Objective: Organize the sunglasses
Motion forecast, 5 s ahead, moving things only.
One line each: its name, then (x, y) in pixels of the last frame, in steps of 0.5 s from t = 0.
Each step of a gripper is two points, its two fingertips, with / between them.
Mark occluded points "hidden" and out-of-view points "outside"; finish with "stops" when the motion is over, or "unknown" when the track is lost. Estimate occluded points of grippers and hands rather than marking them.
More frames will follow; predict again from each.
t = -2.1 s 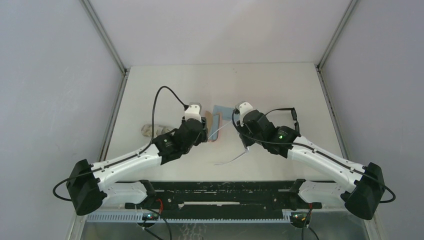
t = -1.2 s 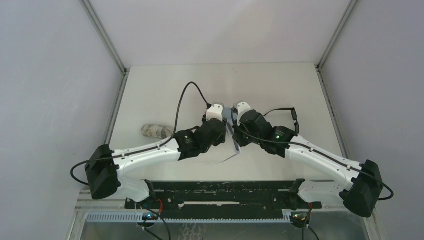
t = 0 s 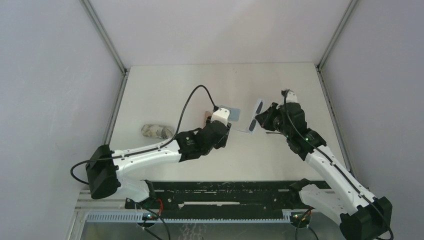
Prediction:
white-framed sunglasses: (255, 117) (246, 123) (245, 128) (247, 128) (246, 130) (247, 130) (247, 131) (249, 134) (251, 138) stops
pink glasses case: (212, 127) (212, 127) (212, 127) (212, 127) (212, 127) (210, 125) (208, 127) (203, 140) (203, 145) stops
light blue cleaning cloth: hidden hidden hidden (215, 127) (215, 127) (214, 125) (212, 127) (206, 140) (204, 145) stops
left gripper: (226, 137)/(210, 131) (236, 129)/(221, 123) (239, 129)/(223, 123) (216, 122)/(203, 118) (204, 121)/(199, 119) (203, 122)/(199, 121) (202, 126)/(198, 125) (200, 138)/(197, 137) (201, 143)/(197, 141) stops
right gripper: (255, 119)/(256, 116) (245, 125)/(247, 123) (244, 129)/(245, 127) (246, 130)/(247, 127) (246, 132)/(247, 129) (247, 132)/(248, 130) (247, 133)/(248, 130) (249, 136)/(249, 133) (251, 140)/(251, 137) stops

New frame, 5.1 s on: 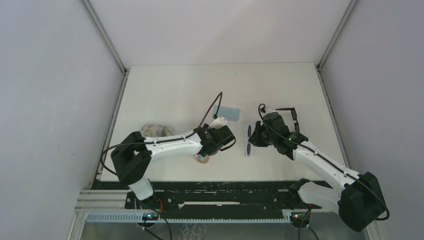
white-framed sunglasses: (248, 139) (241, 142) (242, 142) (258, 141) (268, 145) (270, 145) stops
right gripper: (248, 141)/(249, 139) (241, 144)/(242, 141) (241, 143)/(243, 141) (257, 142)/(260, 141) (264, 146)/(270, 144) (255, 146)/(261, 143) (240, 145)/(244, 142) (224, 147)/(225, 142) (216, 148)/(216, 142) (214, 148)/(214, 141) (211, 148)/(212, 141)

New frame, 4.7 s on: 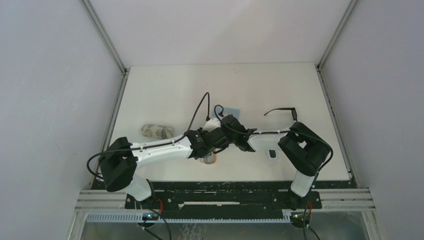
left gripper: (203, 147)/(199, 146) (203, 148)/(199, 146) (203, 148)/(198, 146) (202, 145)/(187, 143) (201, 144)/(194, 151) (205, 143)/(196, 151) (206, 143)/(198, 149) (208, 143)/(202, 146) stops

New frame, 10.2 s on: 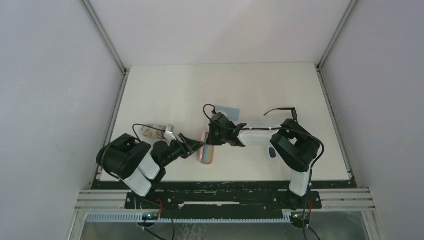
right gripper: (206, 143)/(208, 141) (209, 143)/(211, 141) (210, 143)/(213, 141) (208, 144)/(211, 141) (207, 148)/(209, 143) (206, 150)/(210, 145) (205, 151)/(209, 146) (204, 152)/(208, 146) (204, 153)/(207, 146) (204, 151)/(207, 145) (205, 147)/(208, 144)

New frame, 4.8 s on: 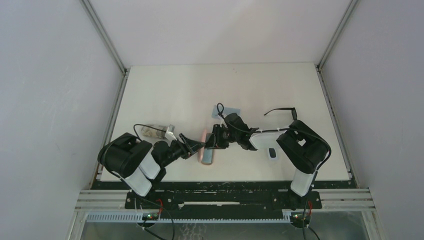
right gripper: (205, 147)/(207, 143) (206, 147)/(209, 144) (209, 145)/(211, 143) (208, 145)/(210, 143) (208, 148)/(209, 145) (206, 150)/(208, 147) (204, 152)/(206, 148) (204, 152)/(206, 149) (205, 152)/(207, 149) (204, 155)/(206, 151) (203, 156)/(206, 151)

